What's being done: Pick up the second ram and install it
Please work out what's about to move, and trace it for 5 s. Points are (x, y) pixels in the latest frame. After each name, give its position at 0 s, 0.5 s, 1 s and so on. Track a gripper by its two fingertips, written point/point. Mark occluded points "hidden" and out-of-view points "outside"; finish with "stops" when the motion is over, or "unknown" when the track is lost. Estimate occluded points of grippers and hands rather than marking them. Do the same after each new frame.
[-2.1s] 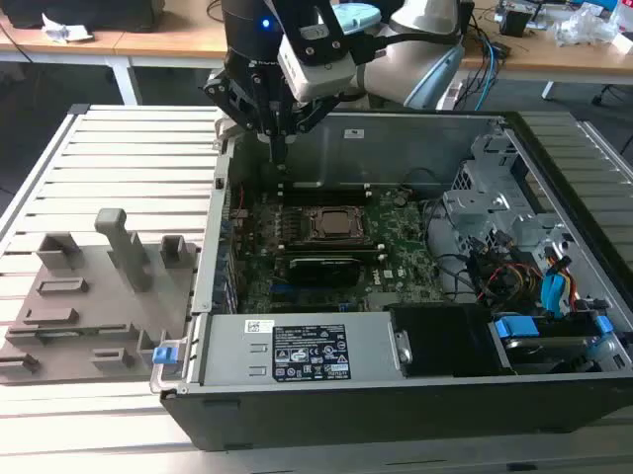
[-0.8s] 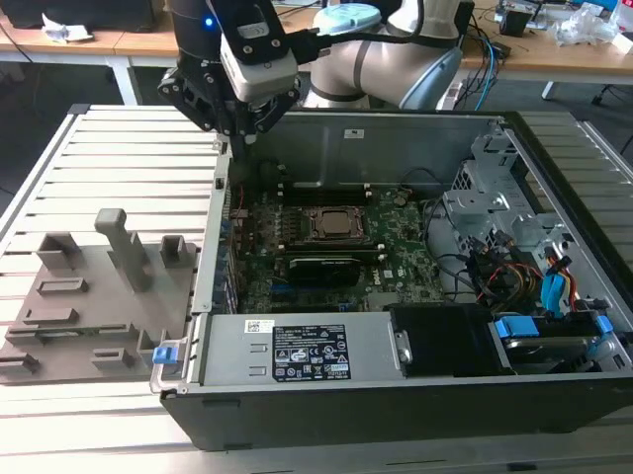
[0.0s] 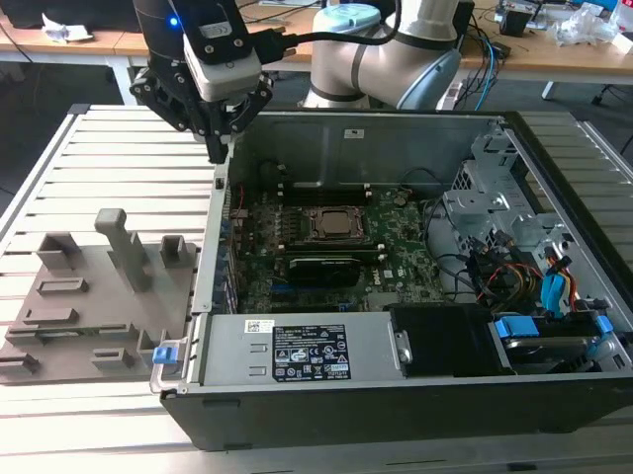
gripper: (216, 173)/(216, 172) (205, 173)/(204, 173) (192, 173)/(191, 173) (182, 173)/(181, 173) (157, 174)/(156, 174) (131, 175)/(131, 175) (106, 175)/(105, 175) (86, 176)/(86, 176) (73, 177)/(72, 177) (52, 177)/(52, 177) (45, 181)/(45, 181)

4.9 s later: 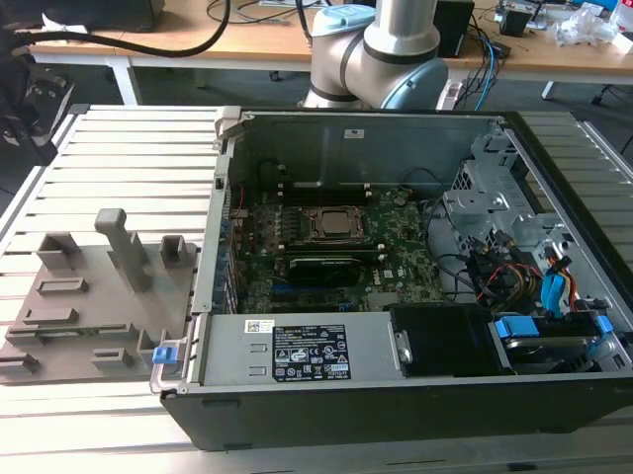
gripper: (47, 180)/(46, 180) (35, 195)/(34, 195) (28, 218)/(27, 218) (26, 224)/(25, 224) stops

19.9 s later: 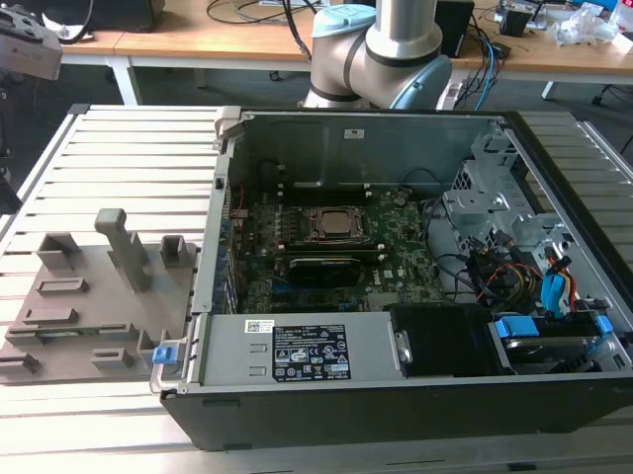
gripper: (16, 228)/(15, 228) (16, 228)/(16, 228) (27, 224)/(14, 244) (29, 227)/(16, 247) (31, 229)/(18, 250) (34, 233)/(22, 253) (36, 236)/(24, 256) (38, 239)/(26, 259) (40, 241)/(28, 262) (42, 244)/(30, 264) (44, 247)/(33, 267)

